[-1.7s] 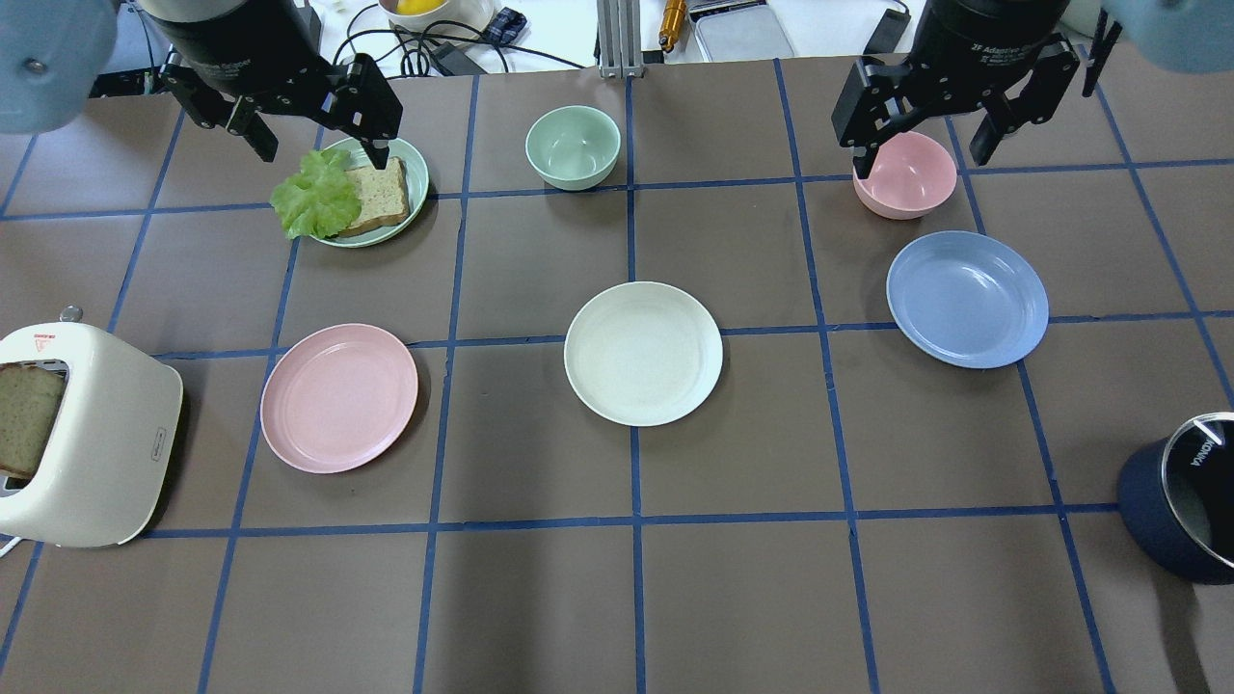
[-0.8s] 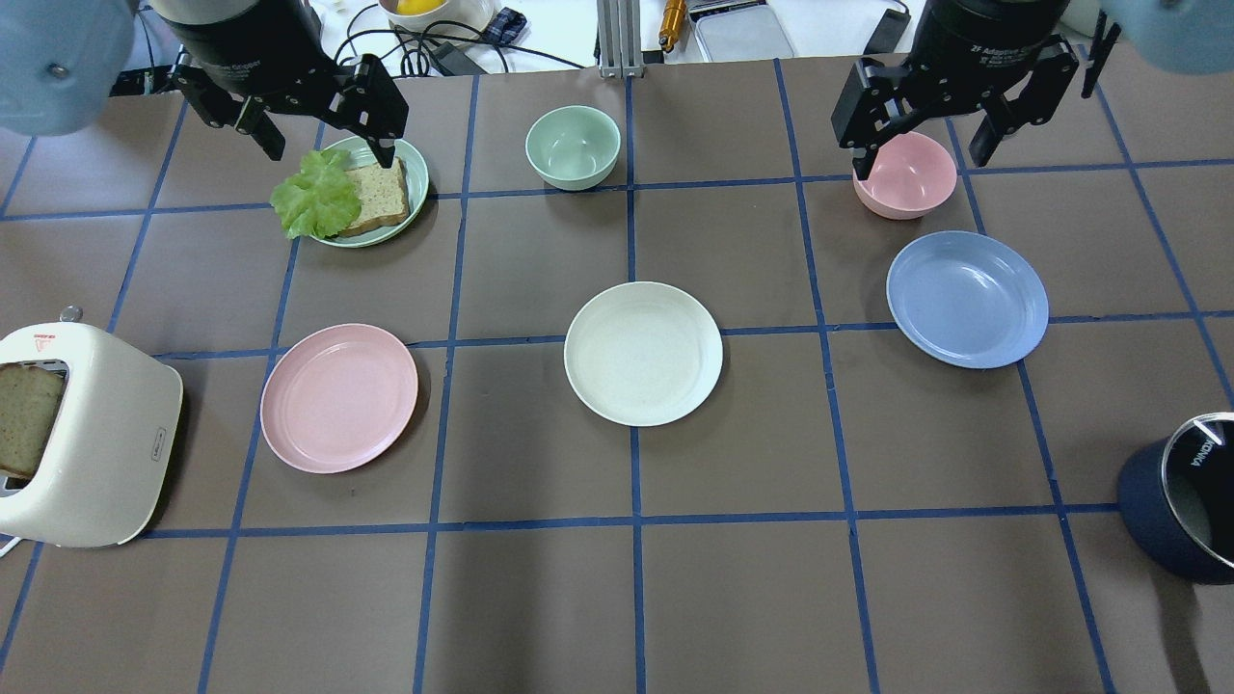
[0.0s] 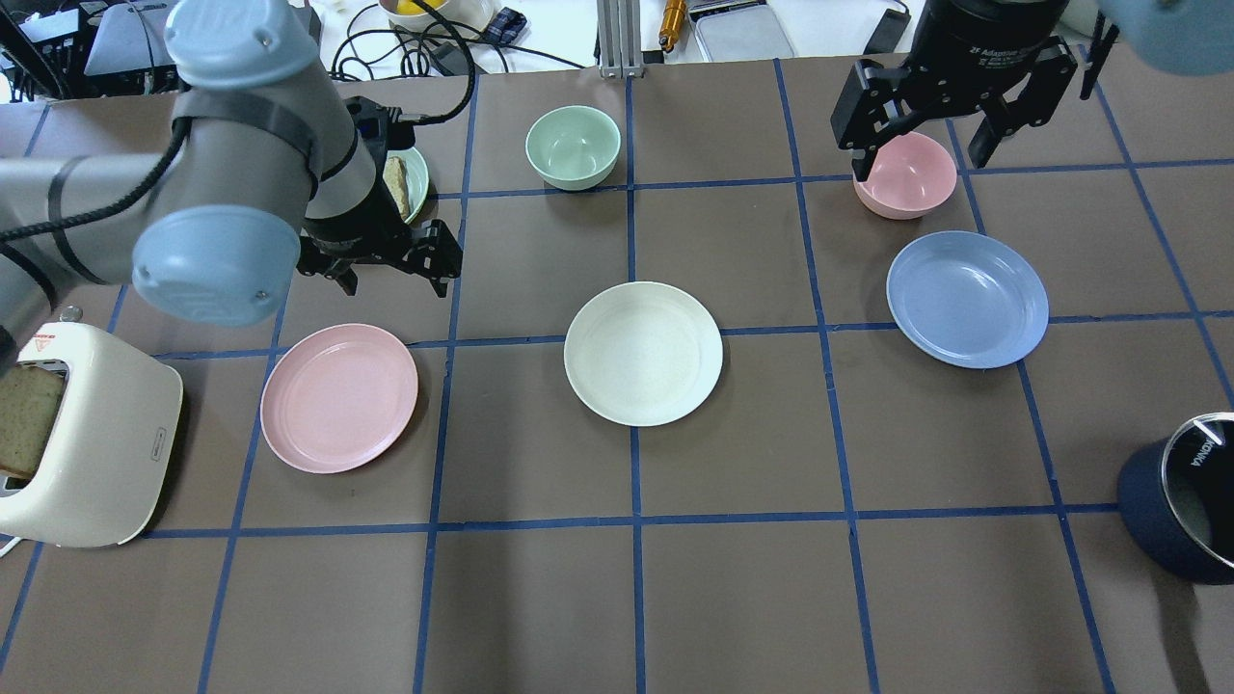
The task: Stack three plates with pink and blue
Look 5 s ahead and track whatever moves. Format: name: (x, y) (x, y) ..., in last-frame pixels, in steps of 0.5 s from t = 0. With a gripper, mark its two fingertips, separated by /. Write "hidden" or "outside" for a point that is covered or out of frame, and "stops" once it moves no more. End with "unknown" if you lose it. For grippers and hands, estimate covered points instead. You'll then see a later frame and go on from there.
pink plate: (339, 397) (339, 397) (339, 397) (339, 397) (339, 397) (341, 394) (400, 362) (484, 318) (593, 311) (622, 326) (643, 343)
robot's left gripper: (358, 287)/(440, 289) (372, 353)/(447, 352) (369, 395)/(435, 399) (381, 413)/(436, 418) (387, 411)/(430, 419) (403, 413)/(409, 414) (431, 369)/(435, 370) (541, 349)/(544, 351) (648, 356)/(651, 359) (697, 385)/(700, 388) (697, 399)/(699, 403)
robot's right gripper: (862, 173)/(969, 161) (862, 173)/(969, 161) (862, 173)/(969, 161) (863, 173)/(969, 161) (863, 173)/(970, 161) (863, 173)/(970, 161) (866, 171)/(973, 158) (901, 155)/(1010, 146) (1045, 168)/(1143, 159) (1035, 226)/(1111, 216) (1021, 267)/(1089, 260)

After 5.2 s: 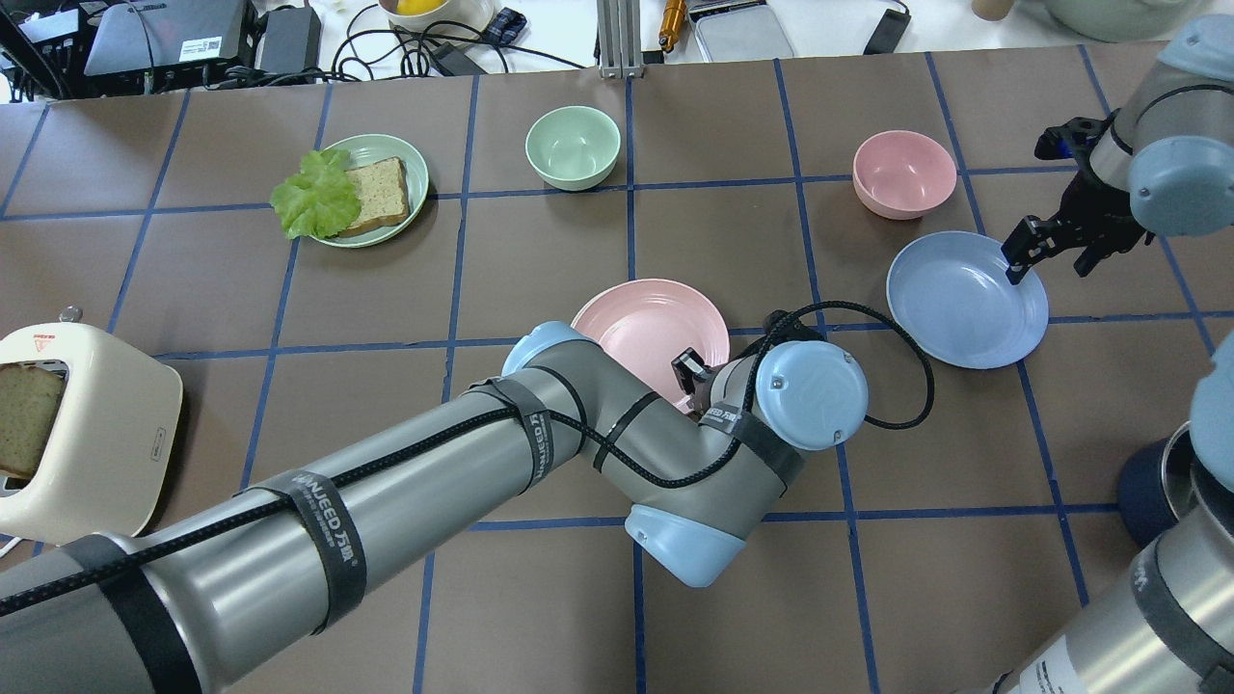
blue plate: (968, 299) (968, 299) (965, 296) (961, 288) (953, 273) (886, 253) (779, 265) (684, 298) (651, 338) stops
robot's left gripper: (695, 401)/(697, 404) (694, 398)/(696, 402) (686, 392)/(695, 403) (666, 343)/(714, 397) (609, 288)/(672, 341) (459, 223)/(536, 264) (320, 222)/(406, 245) (251, 228)/(346, 245) (221, 211)/(323, 226) (236, 218)/(337, 231) (236, 229)/(342, 222)
robot's right gripper: (1016, 275)/(1081, 268) (1024, 285)/(1054, 281) (1034, 286)/(1036, 285) (1038, 277)/(1040, 277) (1024, 261)/(1025, 261) (973, 251)/(975, 251) (866, 257)/(868, 257) (756, 310)/(758, 310) (736, 345)/(740, 346) (742, 260)/(808, 270) (810, 146)/(907, 153)

